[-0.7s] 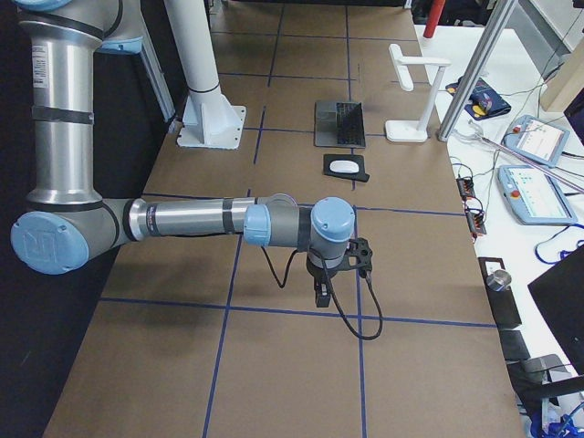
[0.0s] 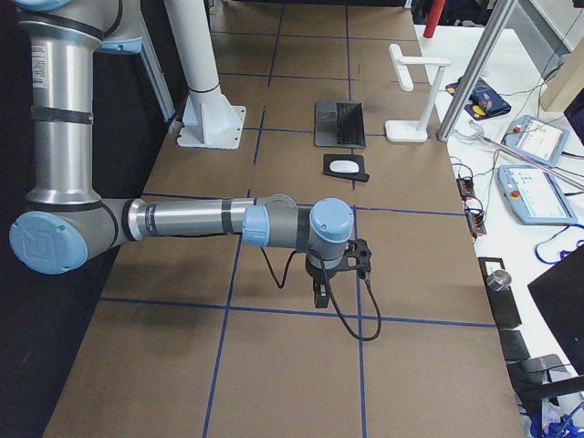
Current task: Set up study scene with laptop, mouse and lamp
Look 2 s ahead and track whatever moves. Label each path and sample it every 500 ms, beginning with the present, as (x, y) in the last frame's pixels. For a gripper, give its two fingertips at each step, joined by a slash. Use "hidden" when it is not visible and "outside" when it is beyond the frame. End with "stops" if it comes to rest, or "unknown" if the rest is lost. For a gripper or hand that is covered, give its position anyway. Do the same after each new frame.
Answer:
robot's right gripper: (316, 269)/(318, 301) (314, 271)/(316, 303) (310, 273)/(312, 305) (304, 273)/(306, 305) (304, 272)/(306, 304)

